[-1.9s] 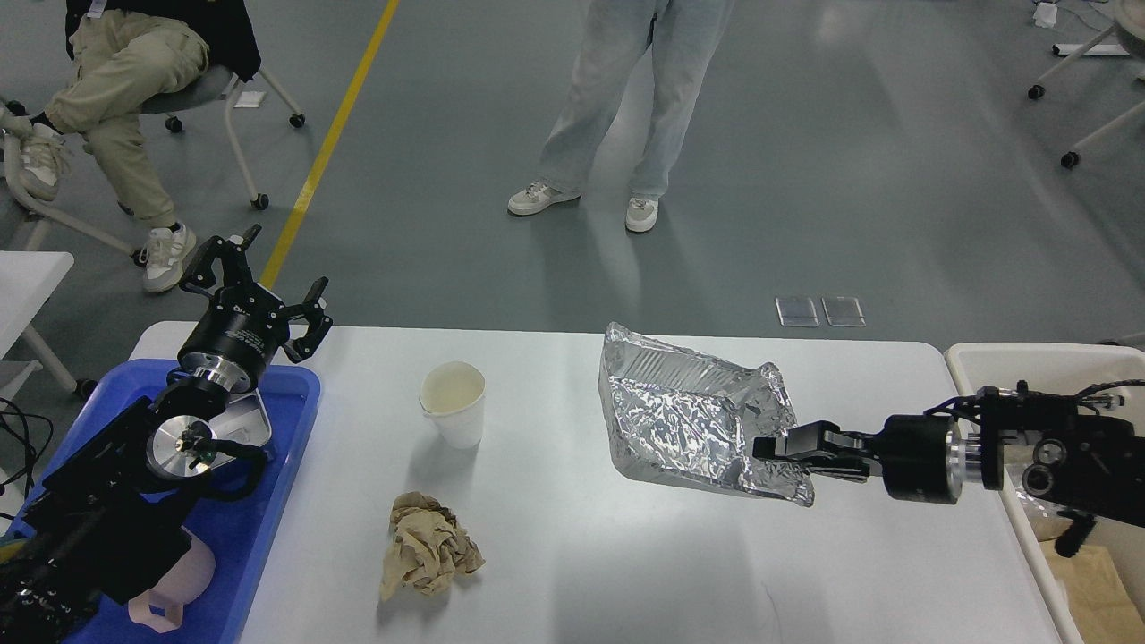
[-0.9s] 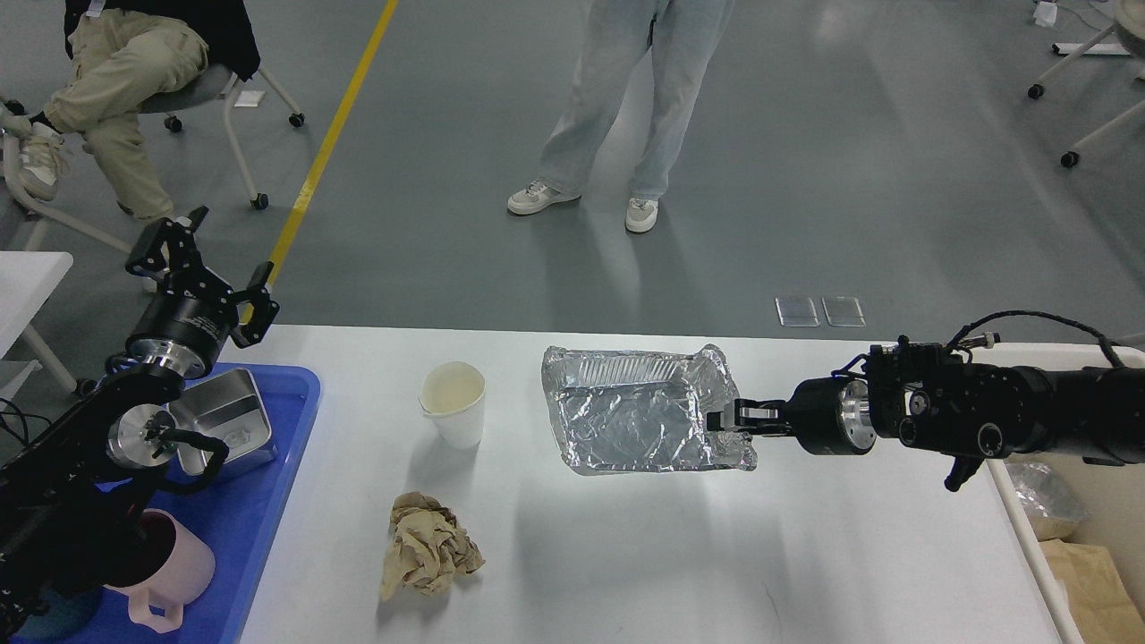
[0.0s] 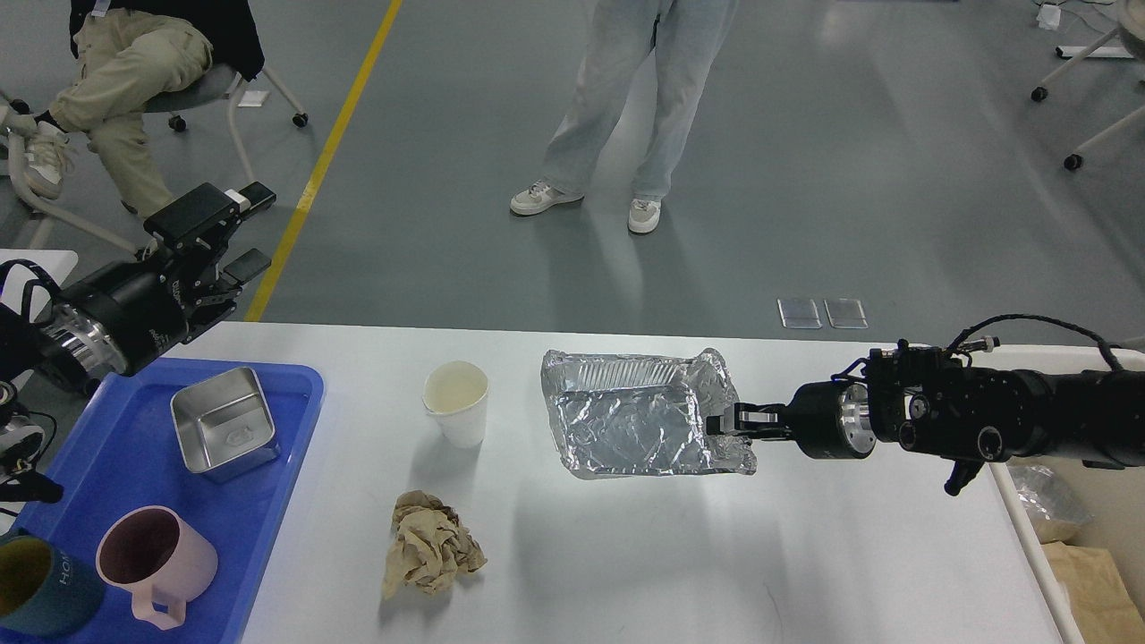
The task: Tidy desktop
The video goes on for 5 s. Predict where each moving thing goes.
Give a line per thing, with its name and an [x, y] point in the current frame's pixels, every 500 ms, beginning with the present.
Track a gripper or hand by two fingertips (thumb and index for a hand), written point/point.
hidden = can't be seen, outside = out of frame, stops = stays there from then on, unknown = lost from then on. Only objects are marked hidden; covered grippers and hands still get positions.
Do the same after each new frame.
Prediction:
white paper cup: [454, 404] [454, 404] [454, 404] [454, 404] [454, 404] [454, 404] [454, 404] [454, 404] [454, 403] [441, 375] [417, 282]
robot's left gripper: [272, 191]/[266, 250] [247, 294]/[199, 337] [178, 356]/[106, 374] [143, 313]/[72, 327] [227, 320]/[168, 331] [370, 339]/[320, 339] [438, 367]/[395, 360] [448, 377]/[426, 372] [429, 390]/[429, 390] [424, 375]/[424, 375] [352, 245]/[352, 245]

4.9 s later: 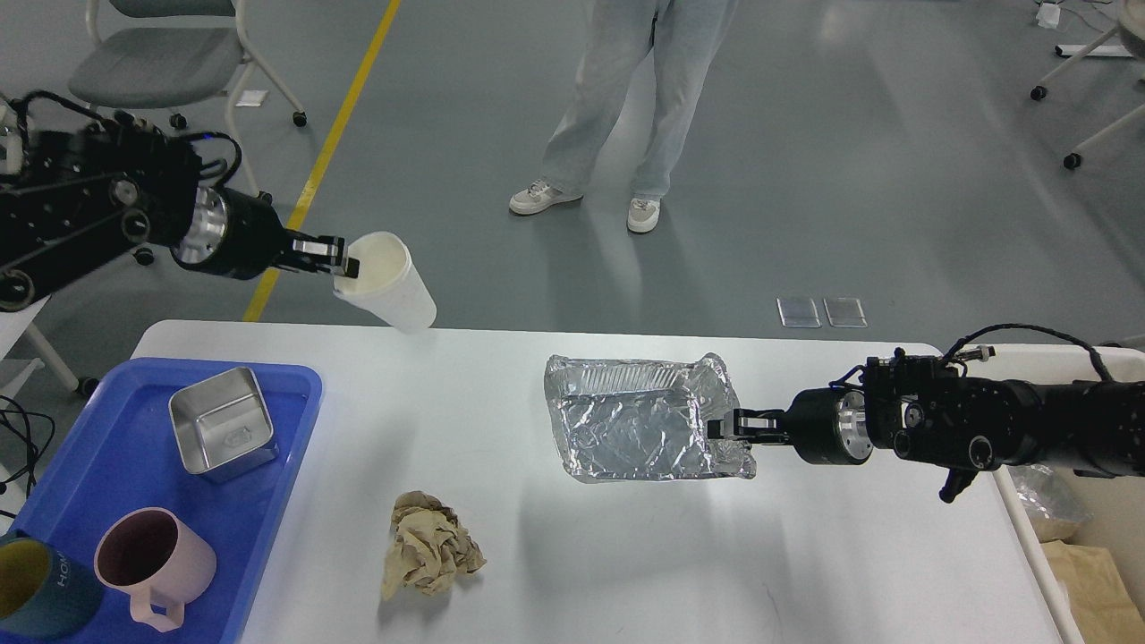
white paper cup: [388, 281] [538, 289] [668, 319] [667, 368] [655, 383] [670, 377] [682, 380] [689, 367] [700, 362] [706, 365] [699, 372]
robot's left gripper: [359, 279]/[359, 279] [453, 177]/[453, 177] [647, 275]/[647, 275] [659, 336]/[658, 336] [629, 347]/[629, 347] [653, 347]/[651, 346] [672, 355]/[654, 343] [703, 346]/[658, 316] [714, 345]/[663, 312] [714, 369]/[661, 332] [710, 358]/[656, 322]

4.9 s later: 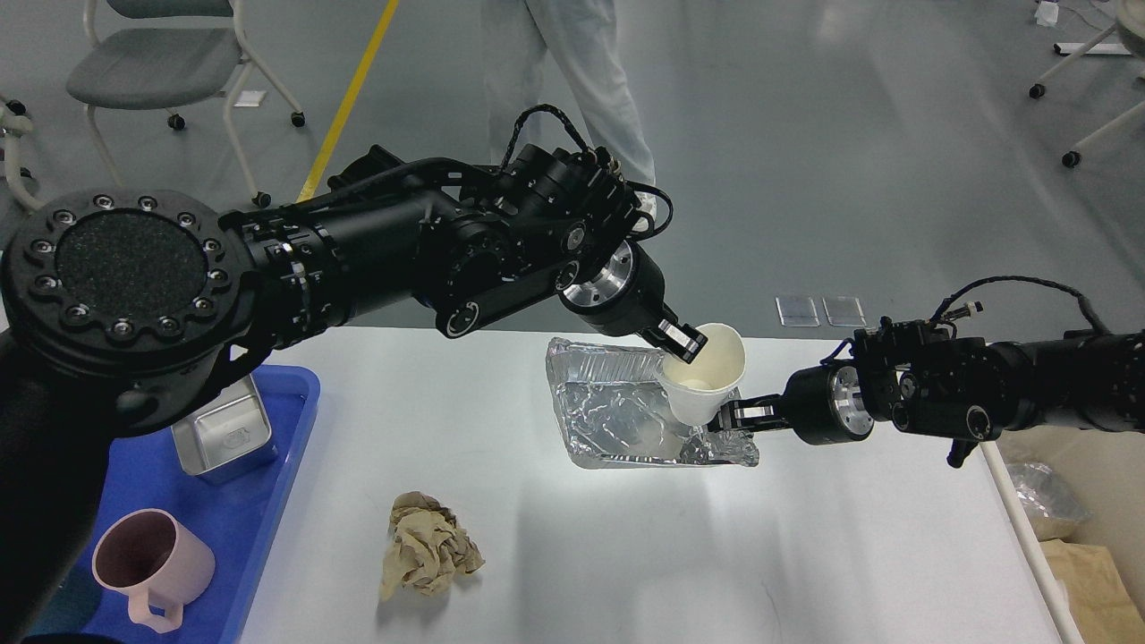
aluminium foil tray: [644, 404] [646, 404] [649, 403] [649, 401] [651, 399] [656, 396] [662, 394] stops
white paper cup: [701, 372] [691, 369] [683, 363] [683, 354] [683, 350] [683, 348] [681, 346] [681, 340] [687, 334] [704, 323] [682, 356]
human hand on the left: outside outside outside outside [333, 0]/[376, 5] [423, 0]/[479, 11] [522, 0]/[574, 19] [607, 0]/[650, 23] [640, 0]/[684, 26] stops
human hand on the right: outside outside outside outside outside [637, 0]/[615, 5] [712, 0]/[673, 4] [799, 7]/[753, 13] [834, 12]/[790, 19] stops
robot's left gripper: [711, 361]/[657, 324] [699, 352]/[644, 316] [689, 345]/[634, 310] [690, 333]/[629, 299] [689, 330]/[626, 296] [689, 328]/[626, 295] [687, 327]/[623, 294] [686, 318]/[621, 286] [692, 316]/[627, 286] [706, 303]/[645, 276] [660, 321]/[660, 321]
robot's right gripper: [704, 422]/[704, 422] [705, 422]/[705, 422] [708, 420]/[708, 420] [708, 419]/[708, 419] [710, 418]/[710, 418] [713, 416]/[713, 416] [720, 414]/[720, 414] stops

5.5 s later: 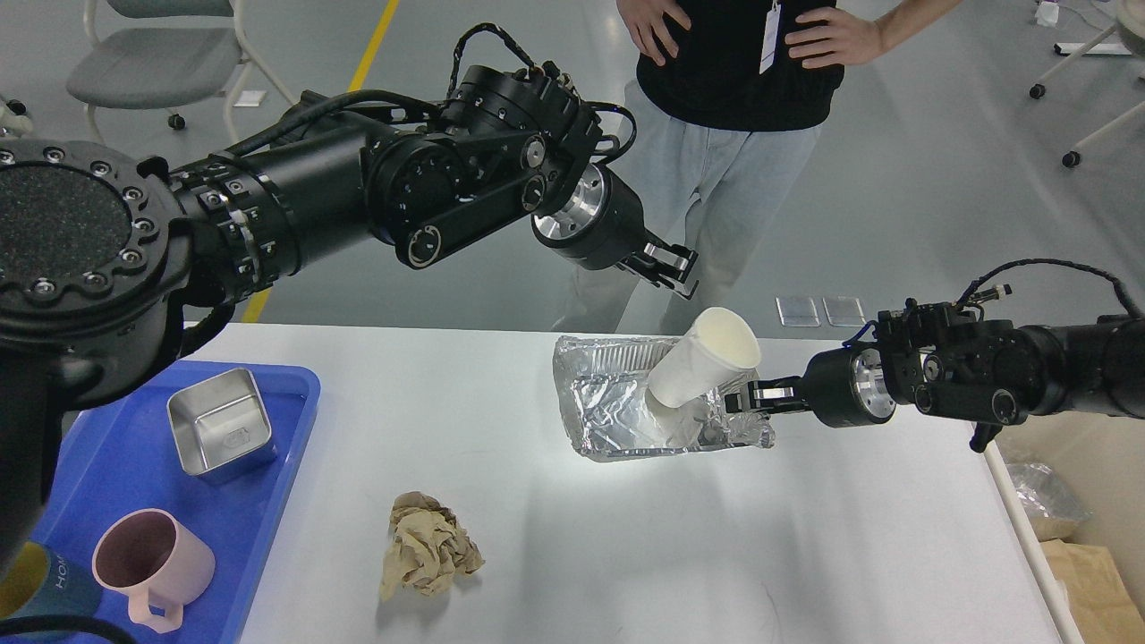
white paper cup: [701, 358] [705, 363] [709, 368] [712, 372] [709, 377] stops
crumpled brown paper: [429, 546] [429, 546] [429, 546] [429, 546] [429, 546] [429, 546] [429, 546] [430, 546] [435, 546] [442, 551] [398, 444]
human hand on the right: [837, 11]/[794, 20] [793, 7]/[746, 15] [749, 3]/[697, 11] outside outside outside outside outside outside outside outside
robot's left gripper: [710, 288]/[642, 262] [723, 284]/[653, 260] [577, 229]/[513, 222] [462, 299]/[406, 279] [310, 354]/[251, 342] [234, 345]/[172, 339] [299, 434]/[242, 414] [429, 527]/[378, 499] [446, 559]/[397, 531] [437, 557]/[436, 557] [432, 560]/[432, 560]

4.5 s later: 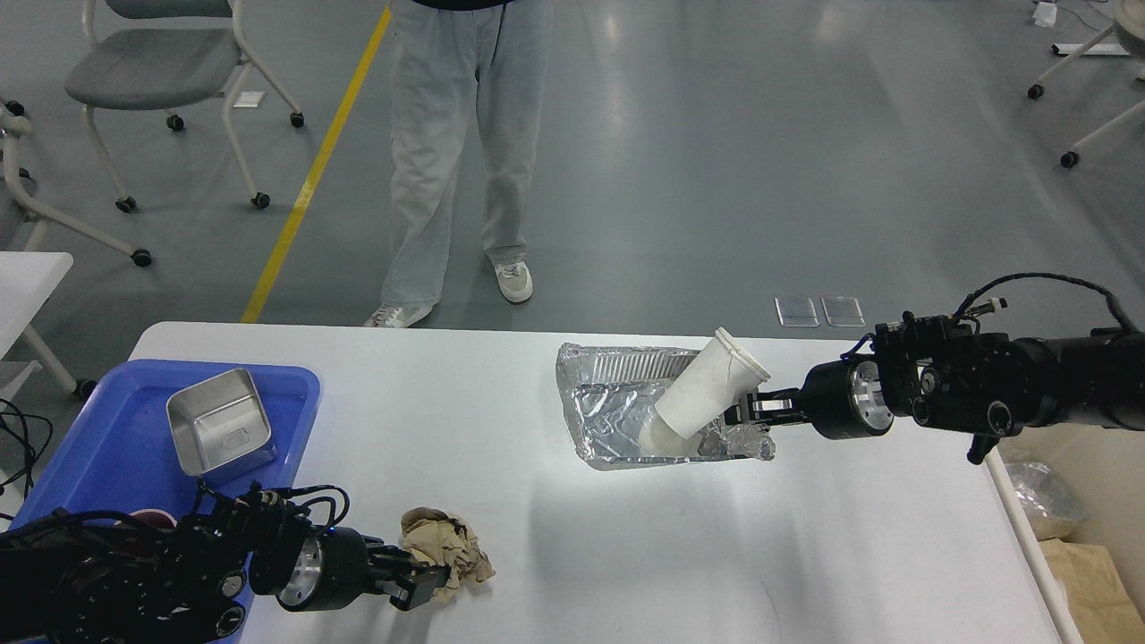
aluminium foil tray: [658, 406] [658, 406] [658, 406] [658, 403] [654, 398] [651, 396] [649, 394] [650, 401] [661, 399] [741, 339] [910, 323]
white paper cup: [710, 383] [710, 383] [710, 383] [709, 380] [705, 375] [703, 372] [700, 369] [704, 374] [717, 372] [798, 326] [981, 330]
crumpled brown paper: [444, 553] [395, 437] [347, 321] [363, 219] [509, 284] [628, 344] [661, 374] [614, 413] [620, 397] [700, 330] [883, 302]
robot's left gripper: [437, 560]/[437, 560] [429, 556]/[429, 556] [329, 376]/[329, 376] [360, 230]/[360, 230] [485, 296]/[485, 296] [627, 363]/[627, 363] [663, 398]/[625, 370] [663, 374]/[616, 347] [659, 311]/[607, 295] [592, 116]/[552, 149] [388, 13]/[398, 83]
robot's right gripper: [721, 415]/[721, 415] [722, 415]/[722, 415] [722, 415]/[722, 415] [720, 412]/[720, 412] [718, 408]/[718, 408] [712, 404]/[712, 404] [709, 402]/[709, 402] [712, 405]/[712, 405] [722, 404]/[722, 404] [777, 372]/[777, 372] [947, 339]/[947, 339]

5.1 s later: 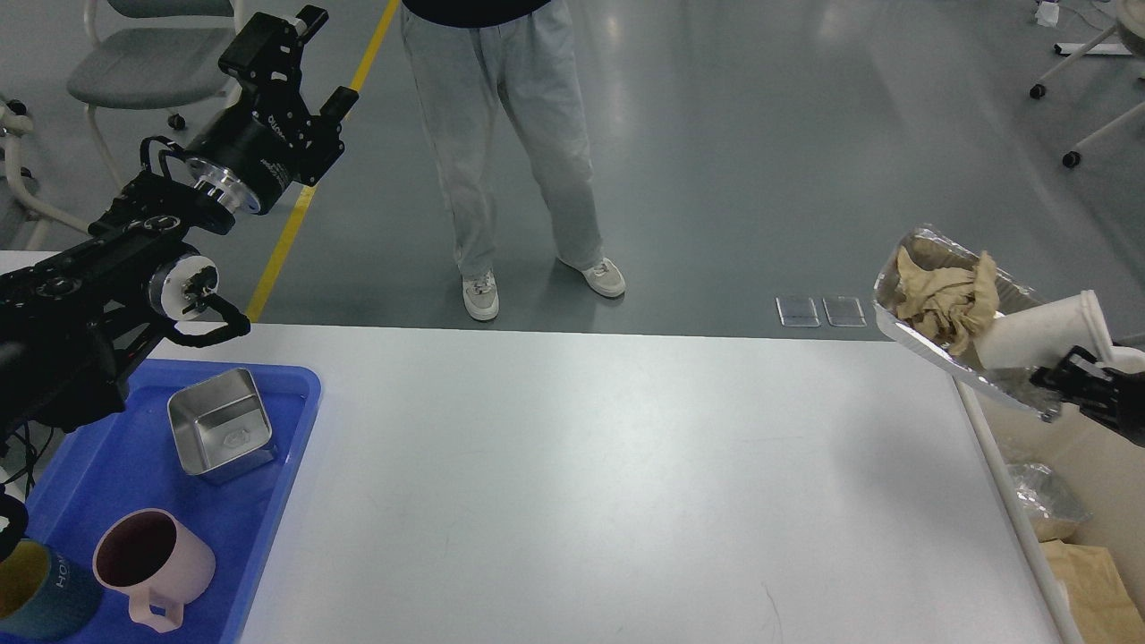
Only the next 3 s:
aluminium foil tray: [968, 324] [1135, 402] [1129, 467] [1079, 525] [1067, 588] [1065, 587] hidden
white paper cup: [1045, 336] hidden hidden [1115, 536] [1061, 580] hidden hidden
crumpled brown paper: [946, 299] [1117, 379] [1116, 445] [1066, 488] hidden hidden hidden
human hand on the left: outside outside outside [638, 0]/[678, 4] [678, 2]/[742, 14] [788, 14]/[858, 49] [886, 18]/[955, 59]
human hand on the right: outside outside outside outside outside [984, 13]/[953, 28] [1113, 36]/[1072, 50]
robot's left gripper: [325, 11]/[353, 85] [222, 28]/[274, 98] [182, 54]/[253, 114] [178, 58]/[250, 117] [177, 56]/[250, 115] [159, 48]/[238, 105] [137, 44]/[234, 86]
robot's right gripper: [1023, 370]/[1023, 370] outside outside outside outside outside/[1107, 308] [998, 215]/[927, 254]

